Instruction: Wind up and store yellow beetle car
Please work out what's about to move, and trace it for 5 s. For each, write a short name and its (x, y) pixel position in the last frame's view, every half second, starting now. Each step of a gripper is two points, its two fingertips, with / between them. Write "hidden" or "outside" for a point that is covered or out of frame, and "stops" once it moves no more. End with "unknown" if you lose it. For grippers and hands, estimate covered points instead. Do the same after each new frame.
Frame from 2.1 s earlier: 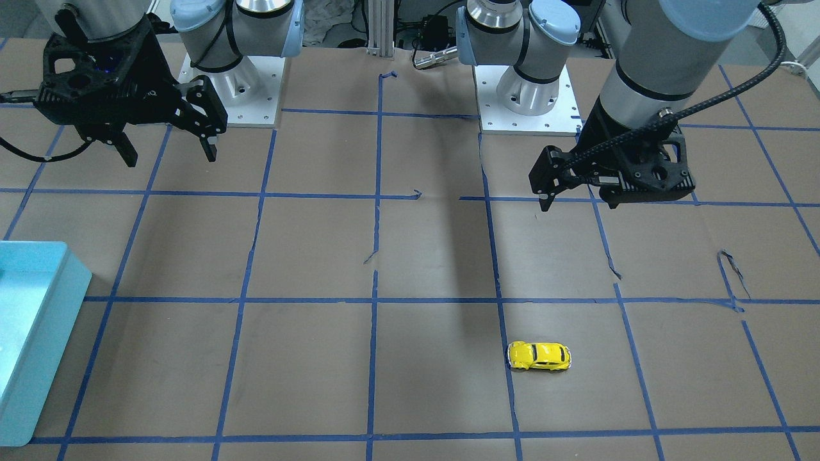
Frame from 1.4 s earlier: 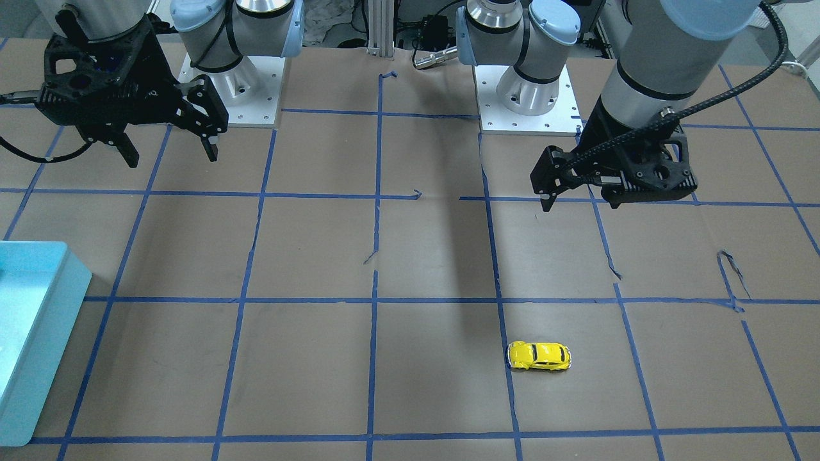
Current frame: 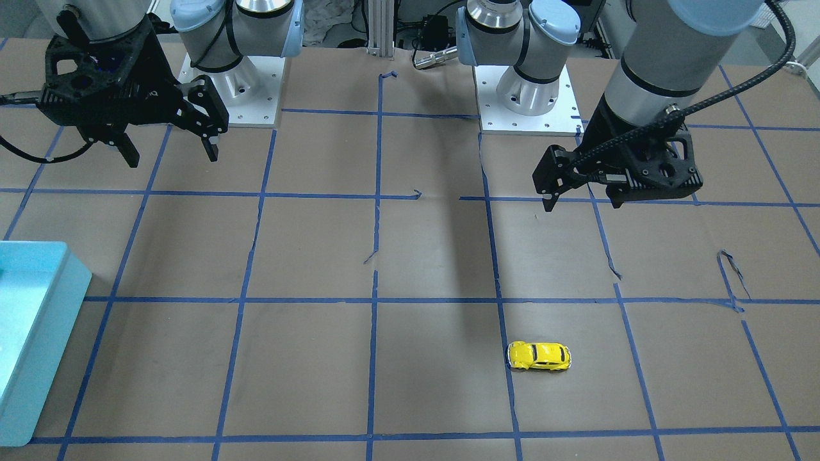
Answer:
robot's left gripper: (637, 188)/(573, 193) (634, 188)/(571, 193) (635, 187)/(572, 191) (632, 189)/(570, 193) (632, 206)/(579, 226) (621, 221)/(594, 263) (597, 256)/(601, 309) (575, 284)/(588, 335) (563, 297)/(576, 346) (556, 296)/(567, 343) (554, 295)/(560, 342)
robot's right gripper: (219, 154)/(142, 162) (219, 154)/(142, 162) (219, 154)/(142, 162) (218, 154)/(141, 162) (216, 154)/(139, 162) (216, 154)/(139, 161) (216, 154)/(139, 161) (216, 154)/(139, 161) (215, 149)/(138, 156) (216, 132)/(139, 138) (216, 131)/(140, 136)

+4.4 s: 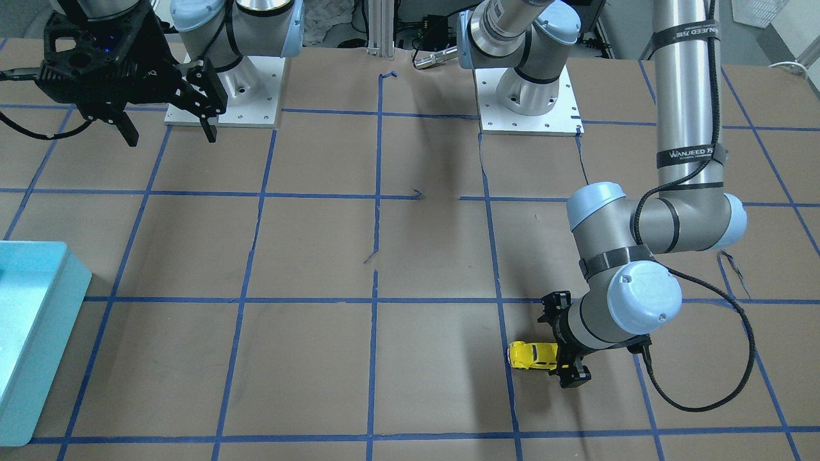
yellow beetle toy car: (538, 356) (538, 353) (537, 350) (528, 349) (506, 350) (509, 352) (523, 354) (542, 355) (563, 356) (586, 357) (612, 354)
robot's left gripper: (557, 296)/(568, 343) (554, 295)/(561, 343) (555, 308)/(556, 330) (542, 313)/(544, 336) (519, 314)/(520, 337) (521, 315)/(521, 338) (539, 316)/(538, 338) (566, 319)/(567, 342) (585, 317)/(587, 340) (607, 316)/(611, 338) (631, 314)/(636, 336)

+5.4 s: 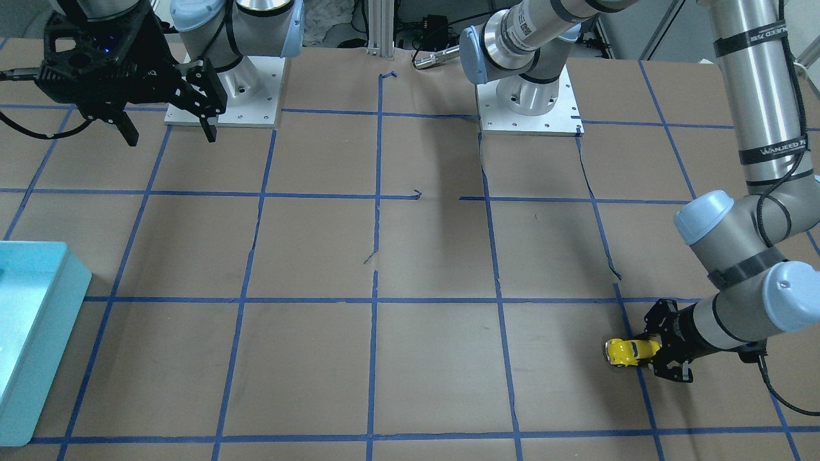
yellow beetle toy car: (635, 351) (612, 349) (544, 345) (373, 336) (263, 332) (153, 327) (106, 325) stops
robot's left gripper: (651, 310)/(654, 332) (667, 301)/(673, 337) (680, 296)/(681, 344) (696, 276)/(669, 314) (720, 229)/(665, 248) (707, 190)/(644, 197) (698, 178)/(634, 183) (691, 164)/(624, 168) (660, 158)/(592, 159) (646, 152)/(578, 151) (640, 149)/(574, 147)
robot's right gripper: (215, 133)/(138, 138) (215, 133)/(138, 139) (215, 133)/(138, 139) (215, 133)/(138, 139) (215, 133)/(138, 139) (215, 133)/(138, 139) (211, 135)/(135, 149) (171, 180)/(110, 217) (140, 246)/(103, 299) (124, 299)/(115, 354) (117, 297)/(112, 348)

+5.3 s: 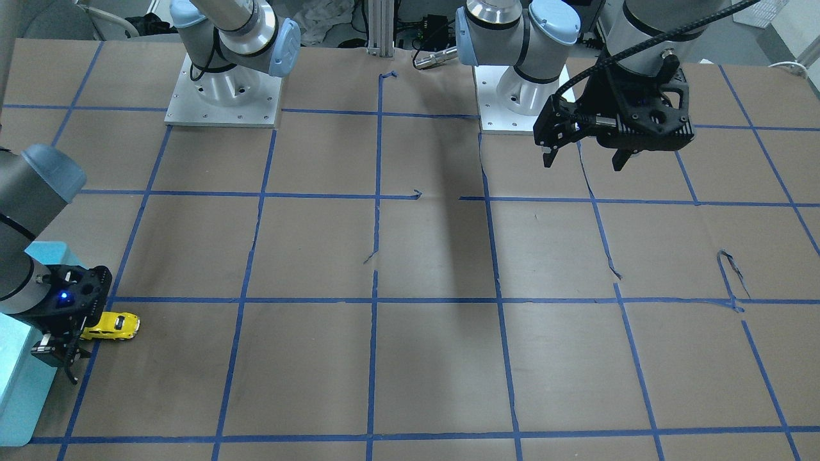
yellow beetle toy car: (106, 325) (107, 322) (109, 320) (92, 315) (68, 309) hidden hidden hidden hidden (1, 320) (4, 330)
robot's right gripper: (111, 293)/(102, 343) (119, 288)/(107, 330) (125, 289)/(117, 318) (113, 290)/(103, 314) (90, 292)/(70, 317) outside outside outside outside (10, 328)/outside (10, 325)/outside

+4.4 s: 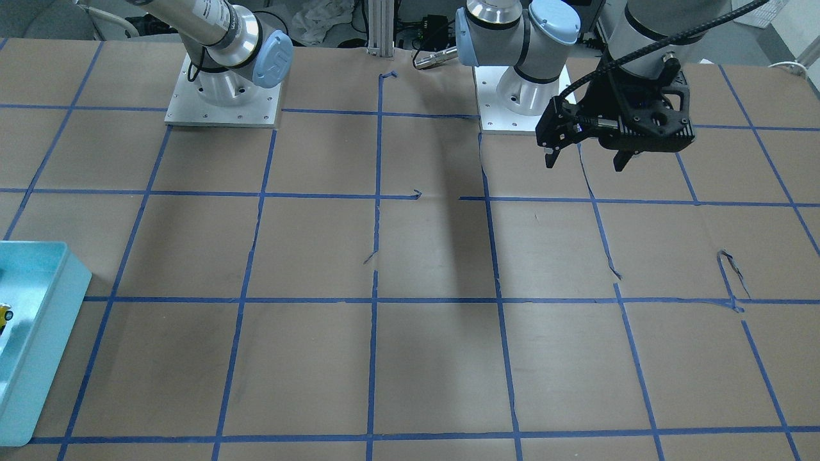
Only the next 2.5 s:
yellow beetle toy car: (0, 319) (4, 328) (8, 338) stops
robot's right gripper: (9, 328)/outside (10, 326)/outside (1, 308)/outside (49, 250)/outside (203, 189)/(133, 189) (258, 179)/(186, 179)

